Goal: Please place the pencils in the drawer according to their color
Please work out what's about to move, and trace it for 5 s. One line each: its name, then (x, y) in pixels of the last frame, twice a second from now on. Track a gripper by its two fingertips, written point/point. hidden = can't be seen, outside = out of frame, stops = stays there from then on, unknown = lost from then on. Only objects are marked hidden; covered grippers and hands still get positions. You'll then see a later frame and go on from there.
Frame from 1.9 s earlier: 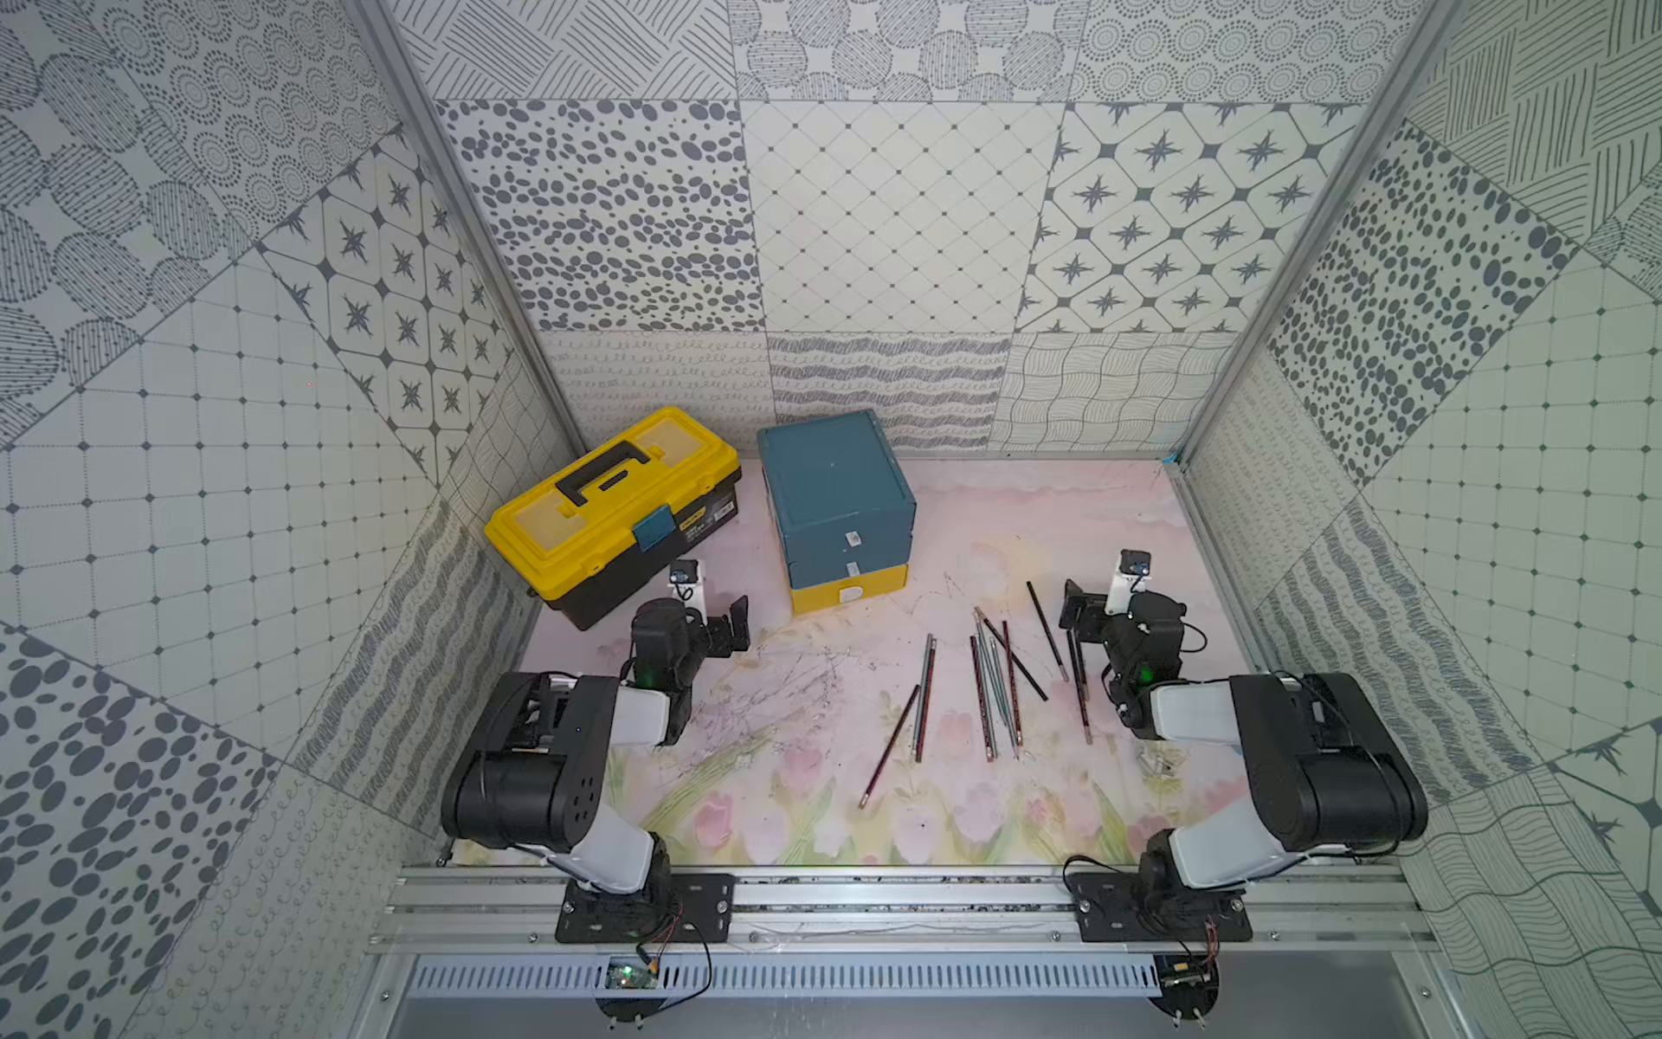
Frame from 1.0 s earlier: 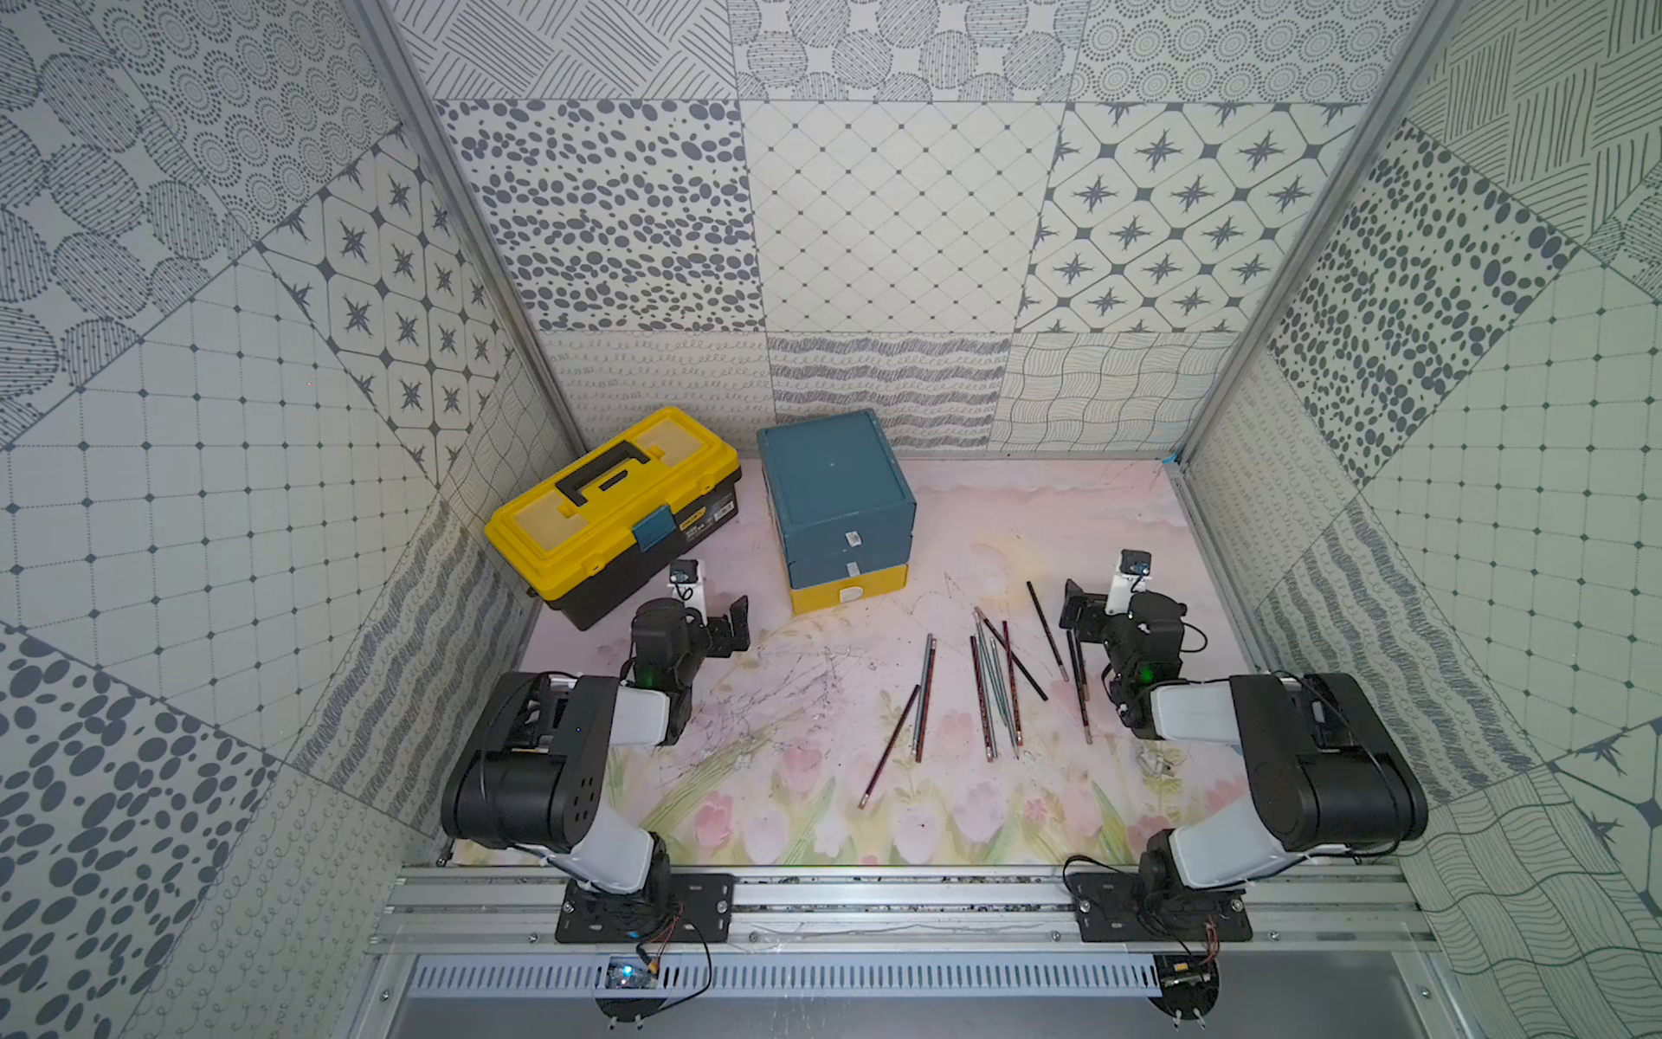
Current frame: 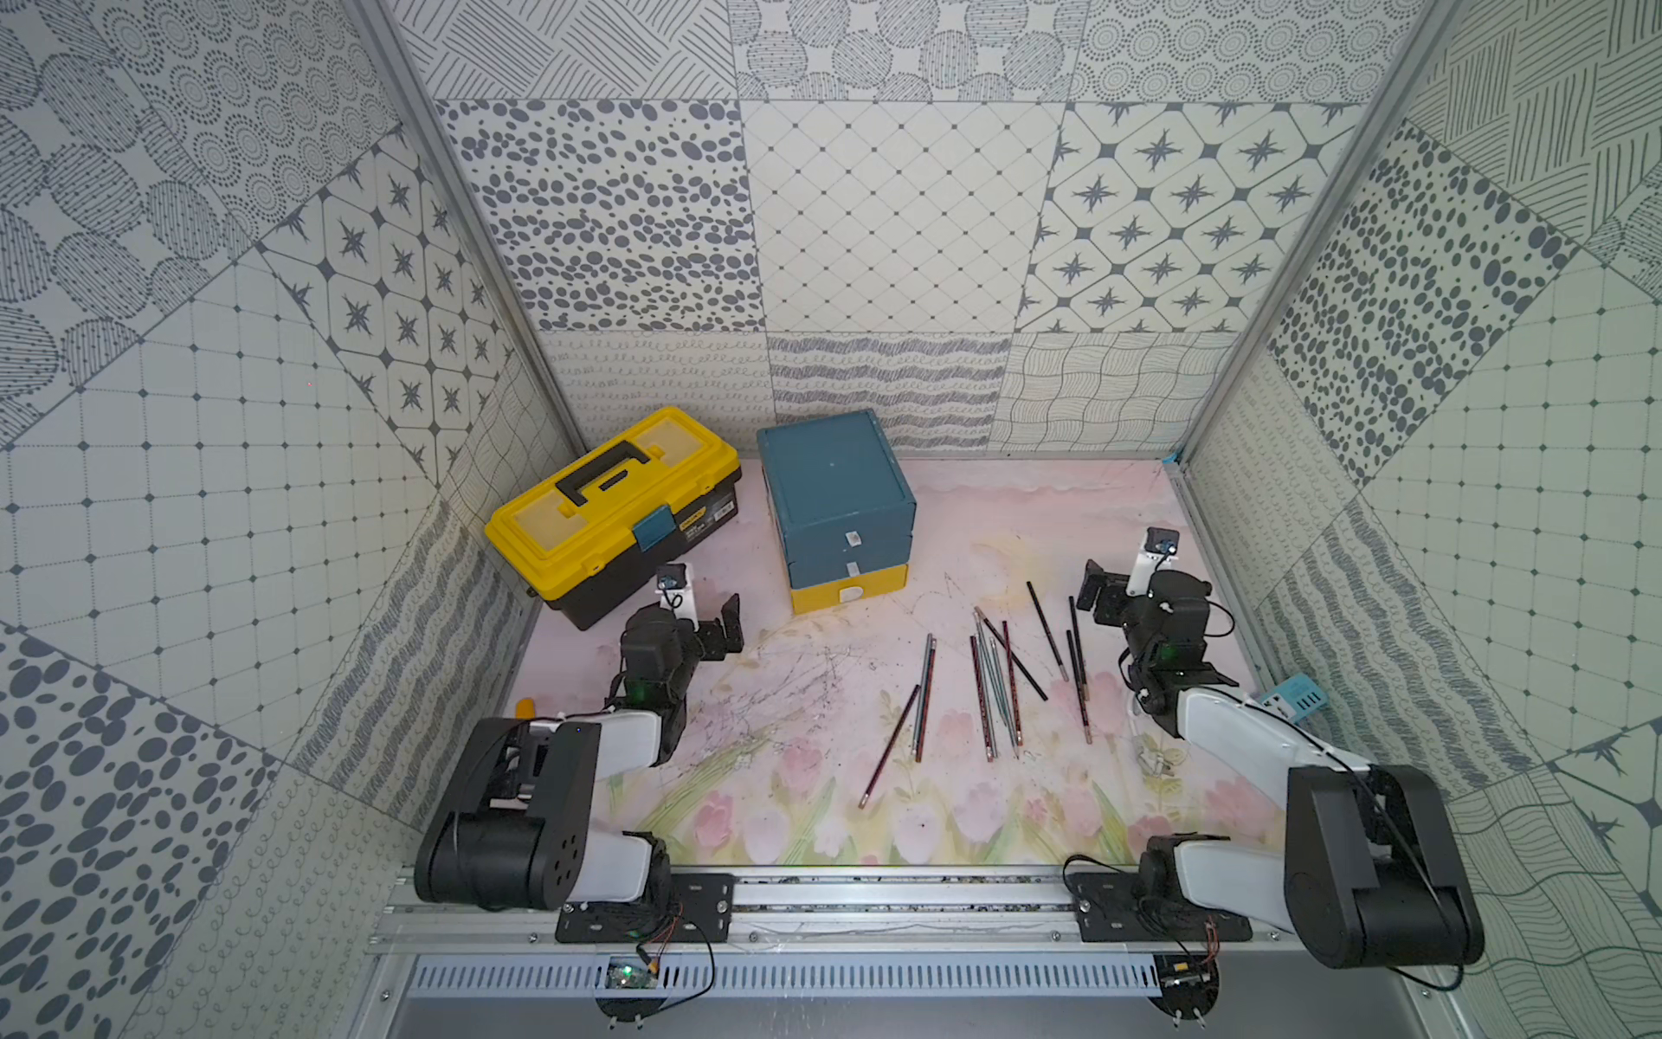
teal drawer: (841, 501) (841, 501) (841, 501) (841, 501) (841, 501) (844, 500) (847, 499) (847, 499) (847, 500) (851, 509) (863, 533)
robot's left gripper: (674, 591)/(733, 593) (648, 579)/(712, 574) (665, 571)/(724, 561) (696, 565)/(747, 544) (725, 559)/(767, 531) (770, 545)/(801, 519) (790, 537)/(818, 514) stops
robot's right gripper: (1088, 564)/(1153, 573) (1104, 561)/(1169, 580) (1070, 580)/(1133, 600) (1034, 586)/(1085, 610) (958, 579)/(989, 598) (890, 553)/(910, 566) (867, 536)/(883, 550) (861, 533)/(874, 545) (855, 535)/(863, 544) (861, 546)/(863, 548) (882, 574)/(884, 575)

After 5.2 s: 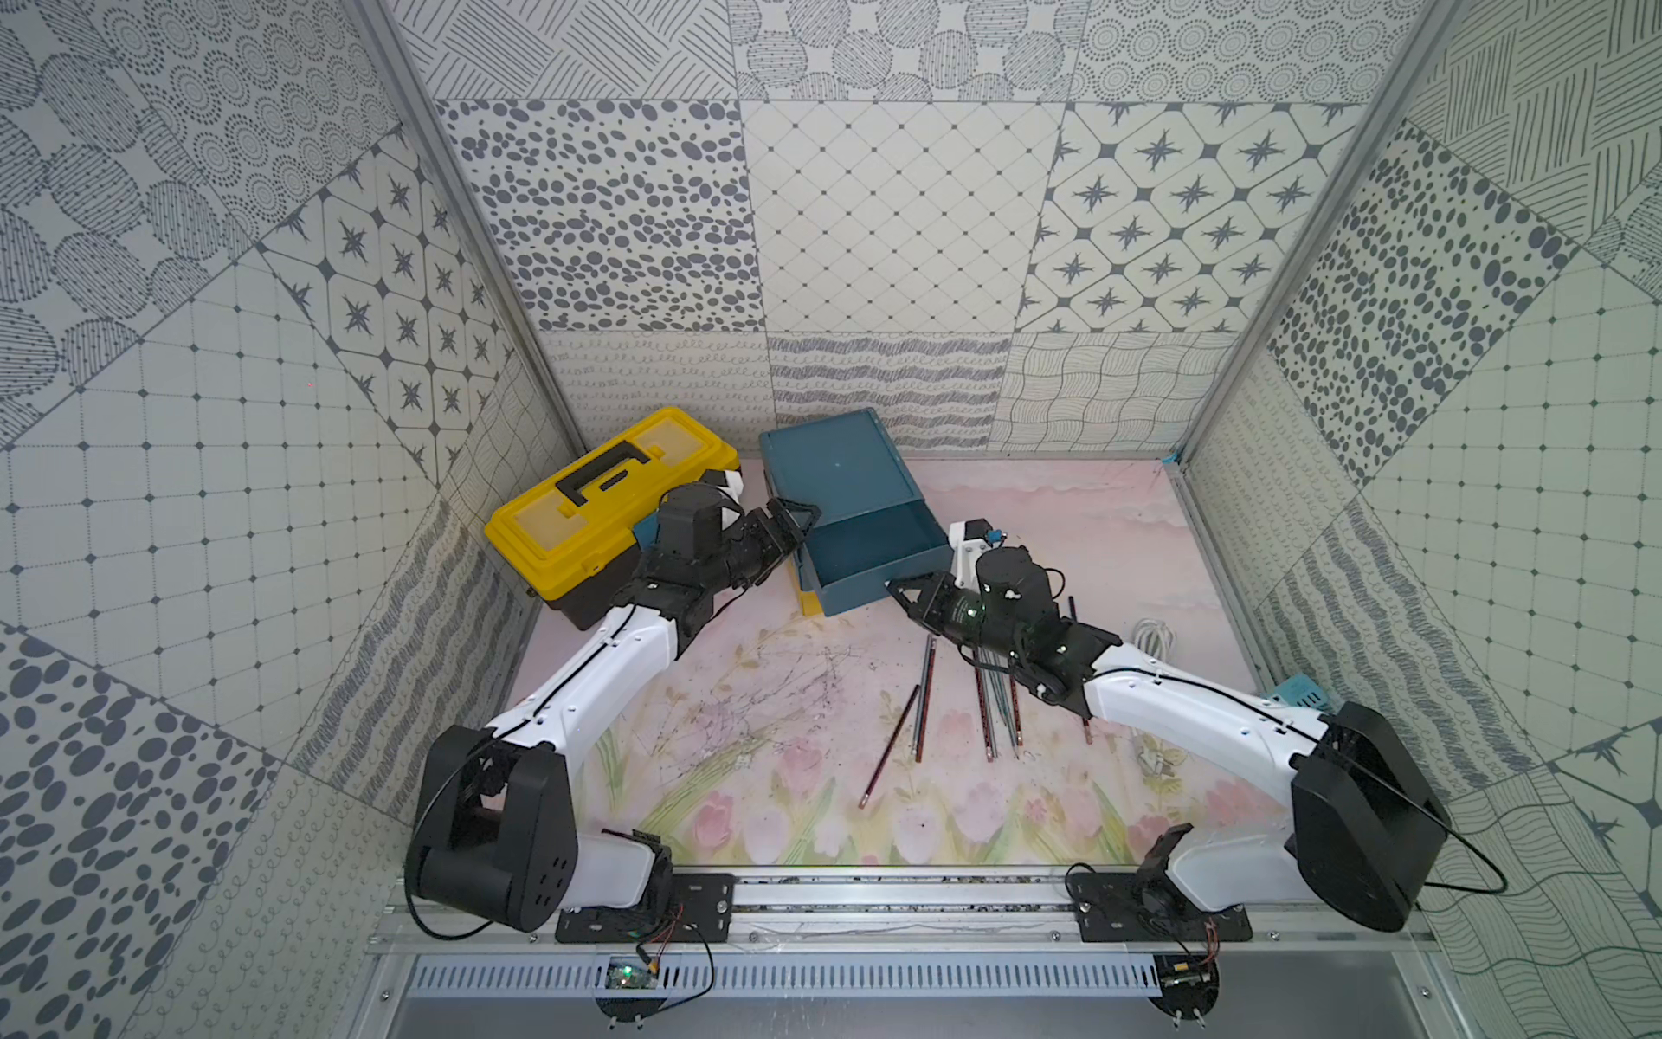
robot's left gripper: (789, 535)/(817, 511) (788, 535)/(817, 511) (785, 535)/(815, 511) (782, 535)/(814, 510) (771, 534)/(807, 505) (740, 534)/(777, 505) (717, 553)/(755, 522) (707, 568)/(746, 535) stops
robot's right gripper: (888, 587)/(890, 589) (892, 617)/(895, 619) (892, 615)/(904, 622) (889, 615)/(920, 631) (925, 605)/(963, 623) (1001, 581)/(1041, 605) (1036, 611)/(1084, 633) (1045, 640)/(1090, 652) (1057, 644)/(1090, 649) (1076, 652)/(1094, 654) (1078, 648)/(1090, 650)

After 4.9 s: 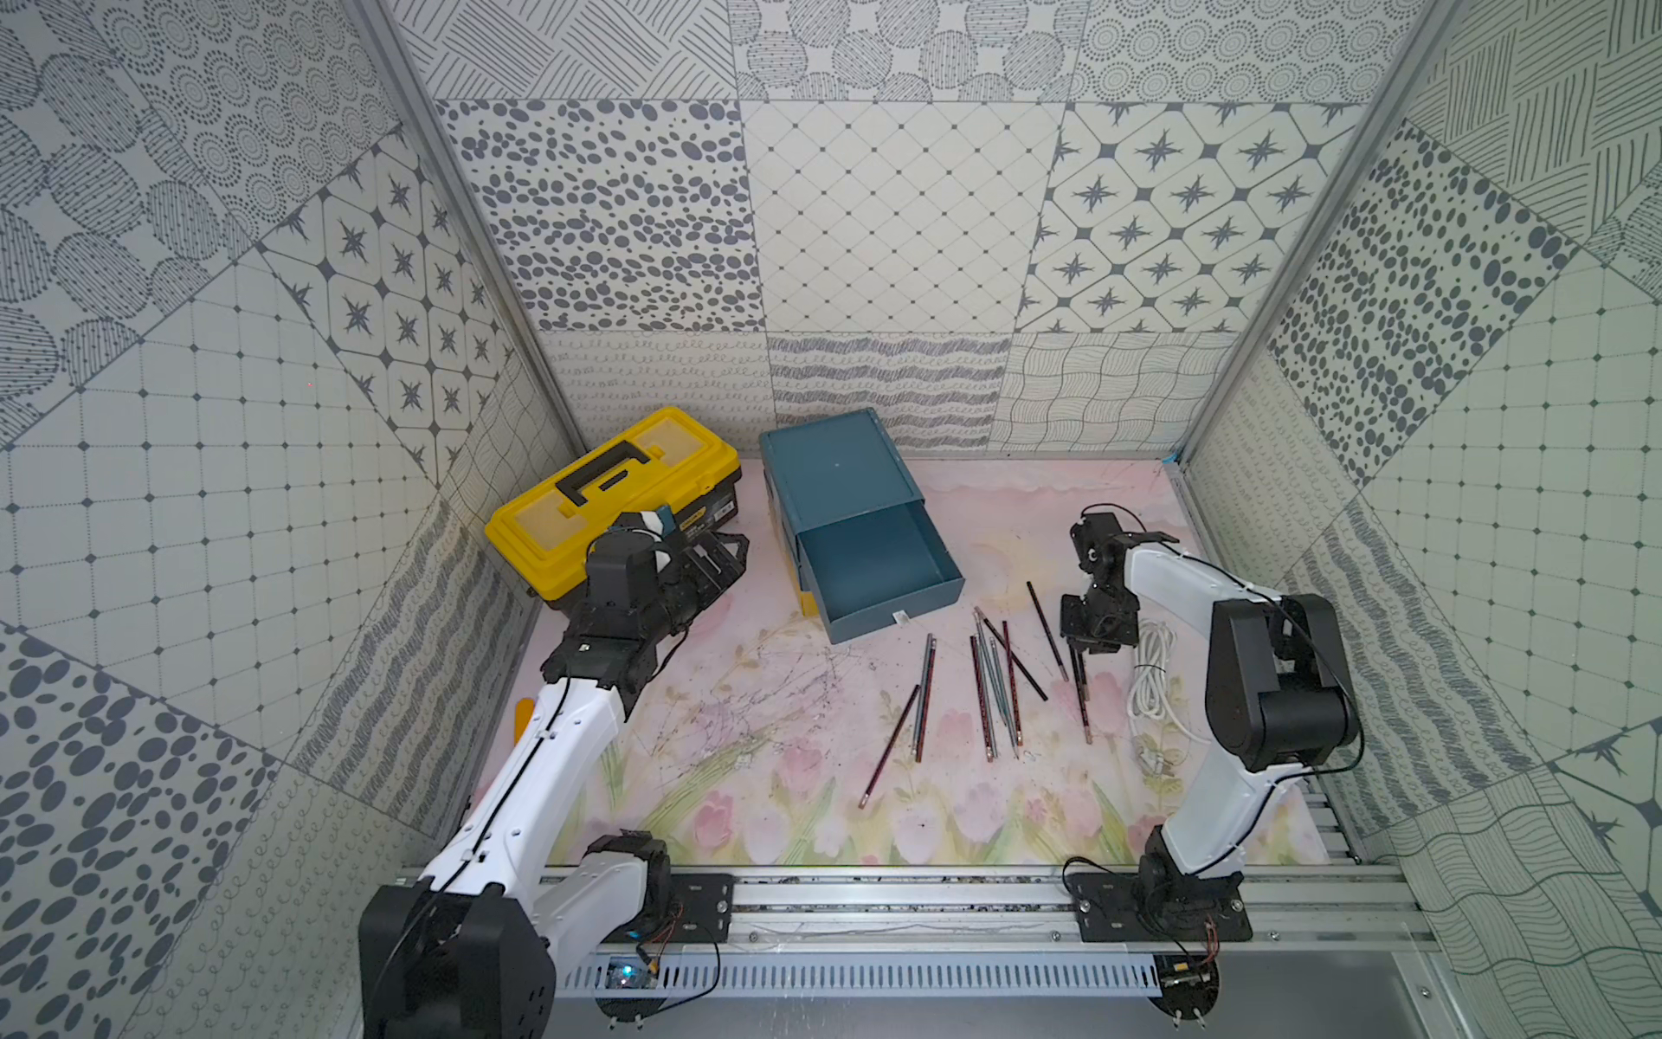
black pencil: (1078, 649) (1078, 649) (1078, 649) (1081, 649) (1082, 648) (1084, 646) (1085, 645) (1089, 621) (1070, 566) (983, 498) (919, 495)
robot's right gripper: (1079, 649)/(1091, 651) (1077, 651)/(1087, 652) (1077, 651)/(1087, 653) (1077, 651)/(1086, 653) (1078, 651)/(1084, 652) (1079, 651)/(1084, 651) (1081, 648)/(1087, 649) (1087, 627)/(1093, 628) (1078, 562)/(1084, 563) (997, 485)/(1003, 483) (903, 509)/(907, 504)

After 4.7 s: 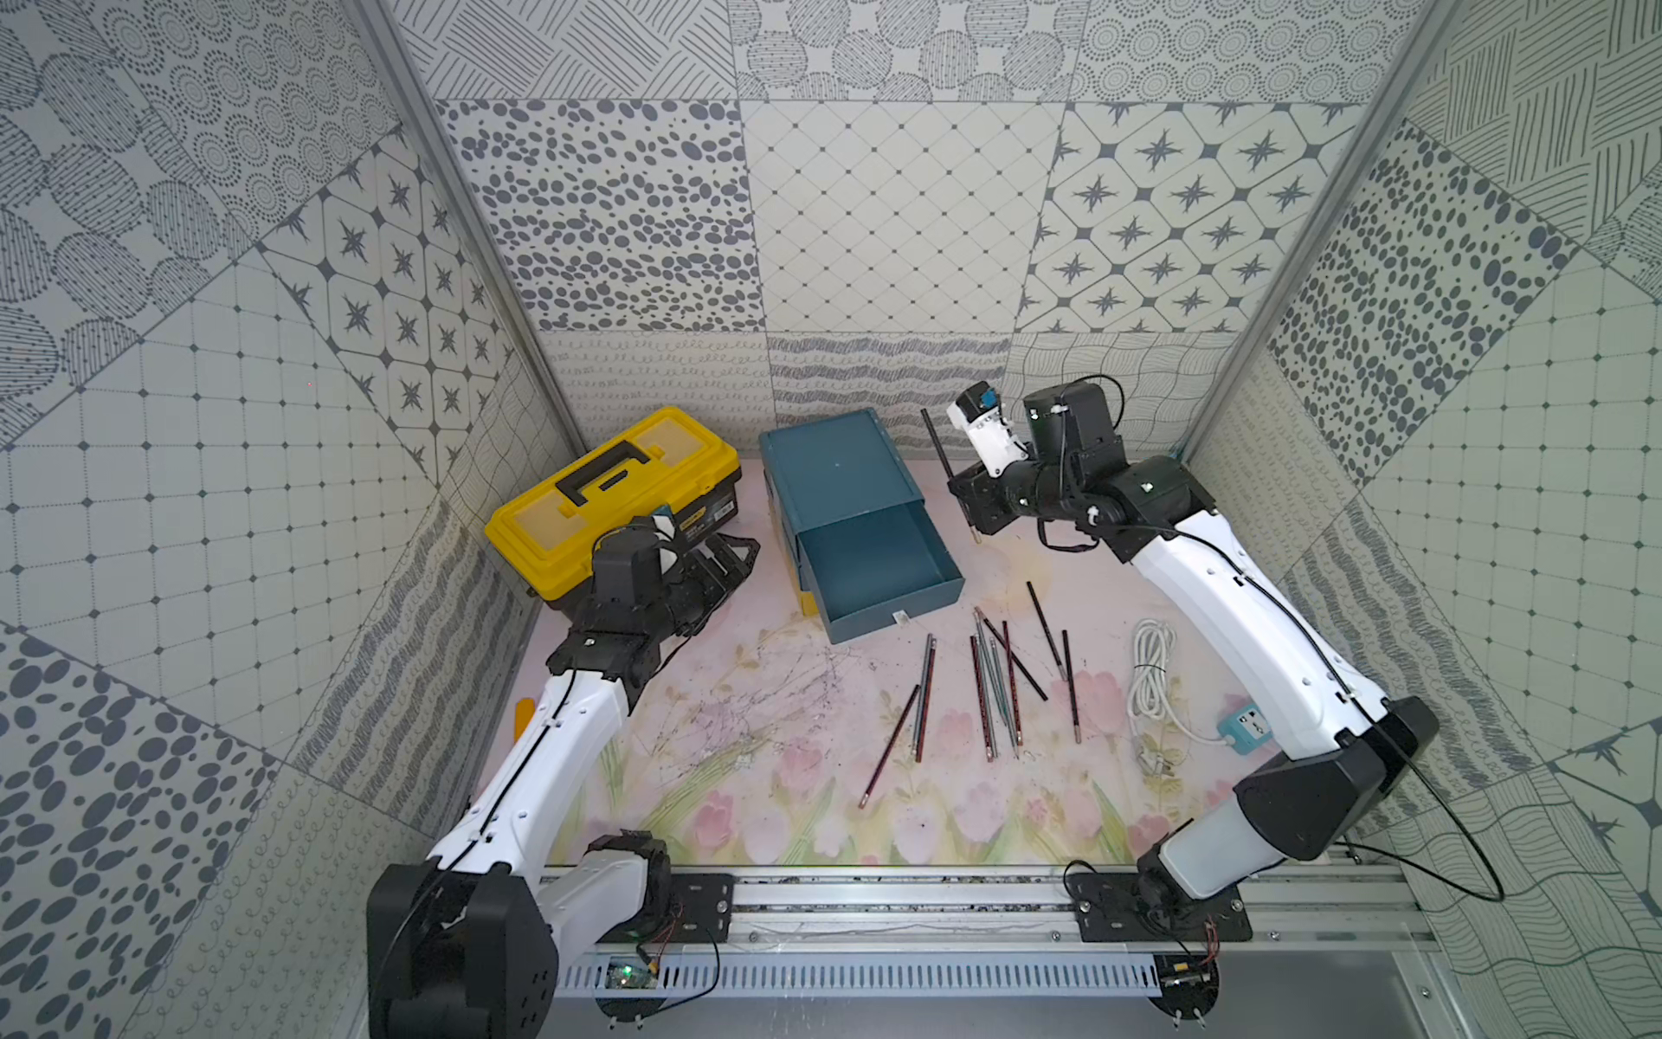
black pencil: (948, 470) (899, 511) (878, 542) (870, 569) stops
robot's right gripper: (947, 488)/(953, 485) (892, 524)/(895, 519) (890, 557)/(892, 551) (885, 570)/(893, 553) (879, 551)/(892, 531) (961, 526)/(994, 506) (1038, 578)/(1100, 584) (1064, 623)/(1129, 642) (1067, 656)/(1133, 673) (1060, 686)/(1099, 697) (1063, 696)/(1085, 702)

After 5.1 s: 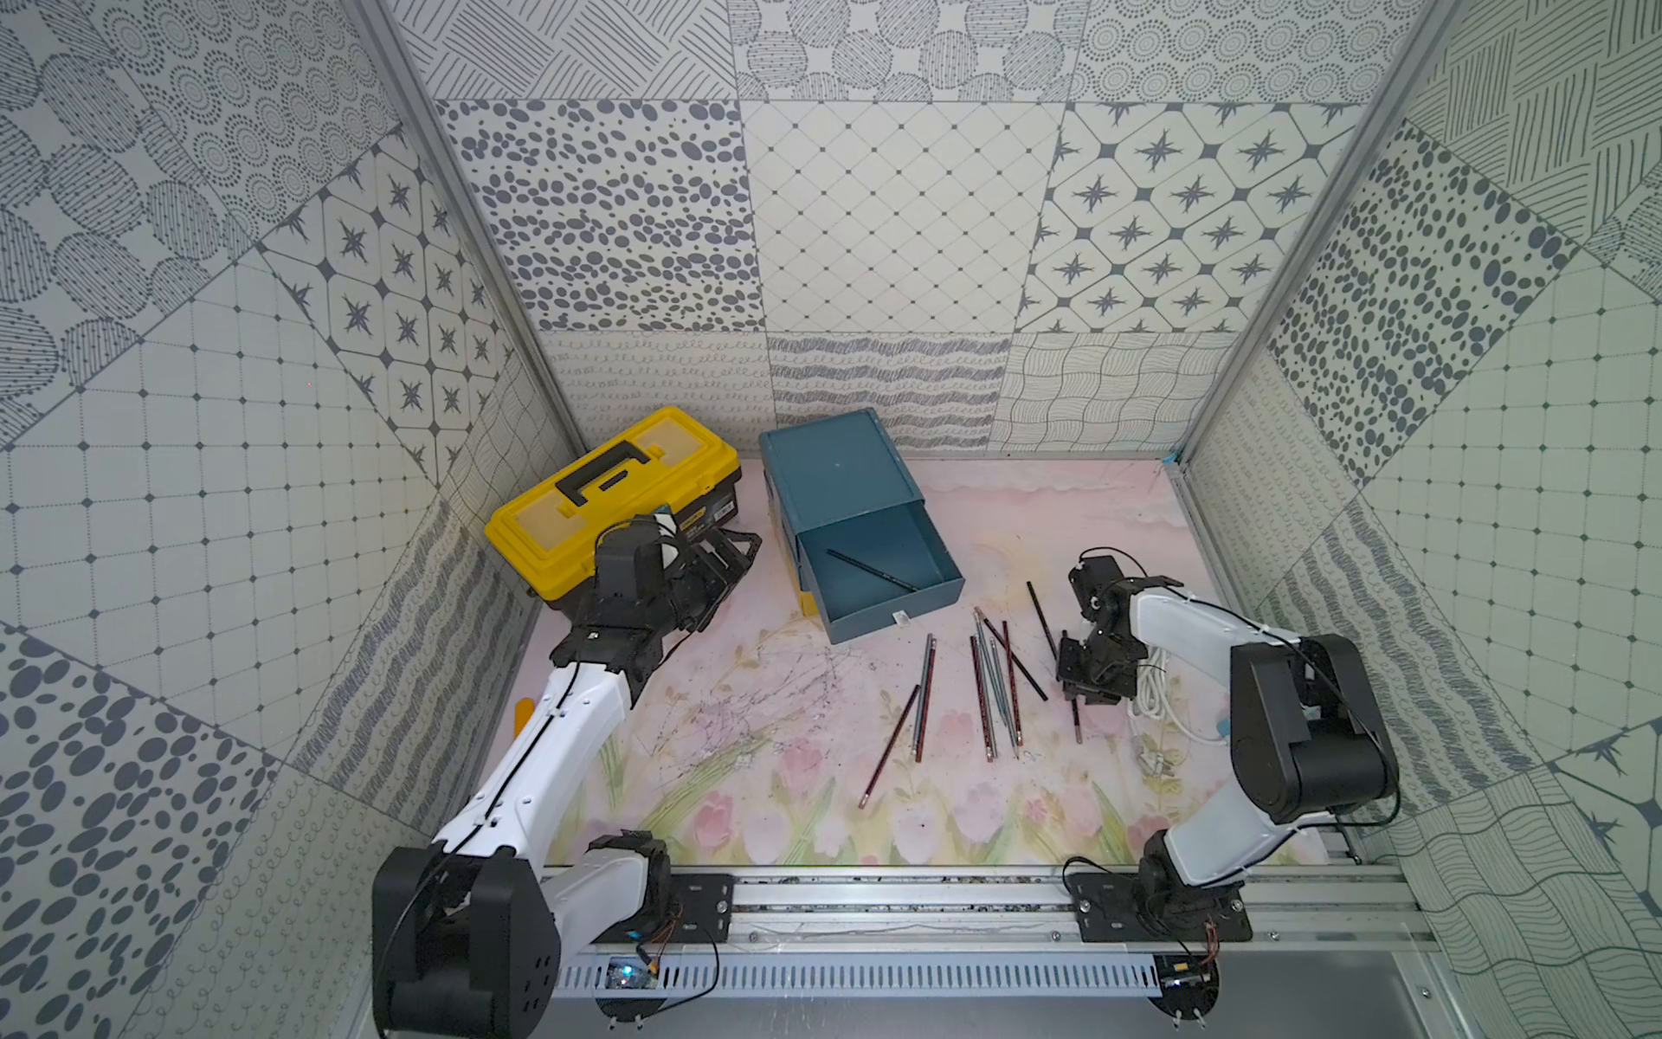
black pencil: (1072, 686) (1075, 686) (1075, 686) (1078, 680) (1080, 673) (1085, 636) (1054, 535) (943, 500) (887, 508) (873, 535) (867, 548)
robot's right gripper: (1065, 696)/(1084, 702) (1072, 698)/(1078, 699) (1074, 697)/(1080, 698) (1074, 696)/(1080, 697) (1077, 685)/(1083, 686) (1079, 648)/(1085, 649) (1050, 551)/(1056, 551) (957, 496)/(962, 493) (886, 536)/(890, 531) (887, 555)/(890, 550) (881, 565)/(884, 560)

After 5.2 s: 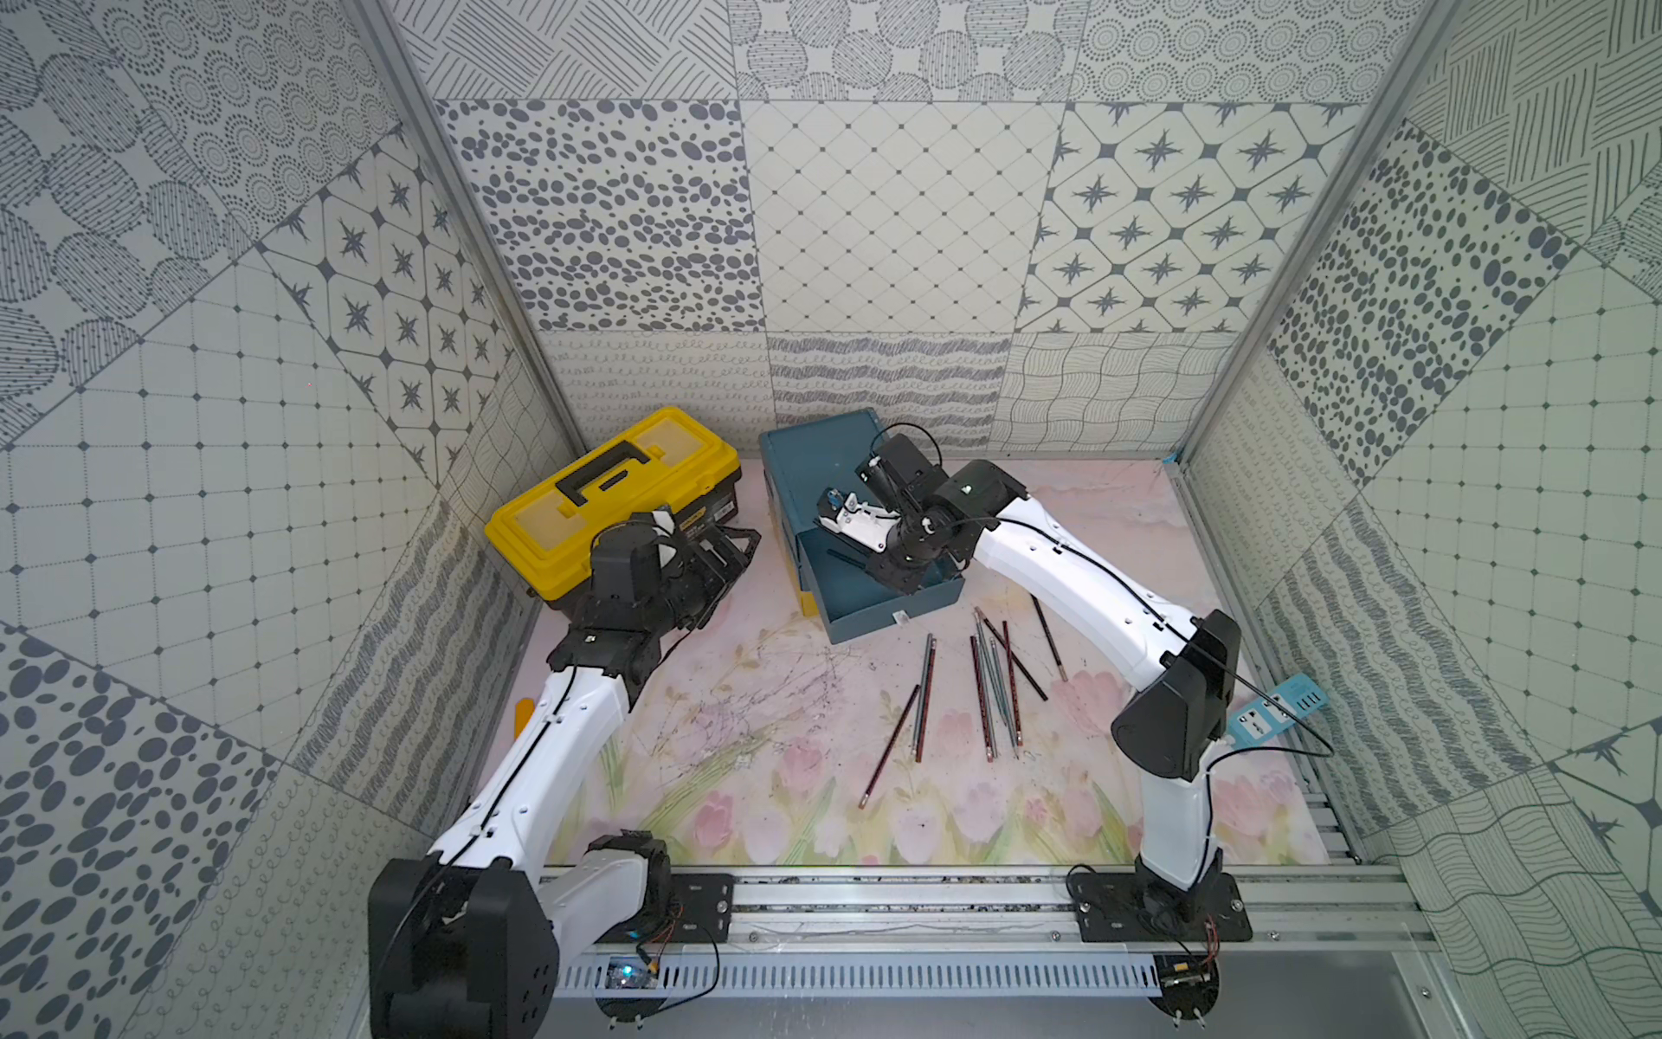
black pencil: (865, 553) (857, 587) stops
robot's right gripper: (879, 569)/(883, 562) (875, 562)/(884, 547) (883, 535)/(896, 519) (1011, 495)/(1028, 491) (1051, 588)/(1077, 590) (1040, 626)/(1064, 627) (1040, 636)/(1061, 637) (1042, 637)/(1059, 637) stops

